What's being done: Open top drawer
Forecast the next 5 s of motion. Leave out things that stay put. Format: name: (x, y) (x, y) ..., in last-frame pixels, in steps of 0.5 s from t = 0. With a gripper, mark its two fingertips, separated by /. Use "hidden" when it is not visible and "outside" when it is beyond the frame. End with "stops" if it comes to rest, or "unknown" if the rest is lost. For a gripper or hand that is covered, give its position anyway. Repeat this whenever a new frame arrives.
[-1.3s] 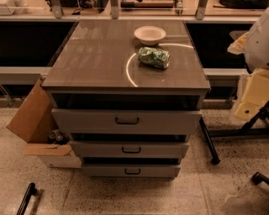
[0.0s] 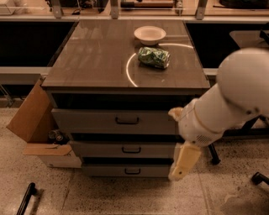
gray top drawer: (127, 114) (127, 114) (127, 114) (127, 114) (127, 114) (127, 114) (127, 114) (127, 114) (126, 119) (125, 125) (125, 133)
robot gripper: (169, 113)/(172, 178) (166, 116)/(169, 180) (162, 119)/(167, 181) (158, 119)/(163, 177) (156, 110)/(161, 163) (158, 107)/(163, 158) (157, 106)/(163, 155) (155, 106)/(161, 153) (156, 114)/(161, 148) (158, 127)/(161, 143) (162, 139)/(163, 151)

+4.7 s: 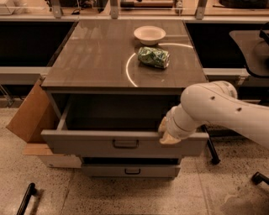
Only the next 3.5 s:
gray top drawer: (125, 127) (125, 133) stops
robot gripper: (159, 131)/(161, 141) (162, 139)/(163, 151) (162, 139)/(162, 151) (161, 141)/(162, 152) (161, 141)/(162, 152) (159, 135)/(162, 160) (159, 129)/(165, 167) (160, 122)/(169, 175)

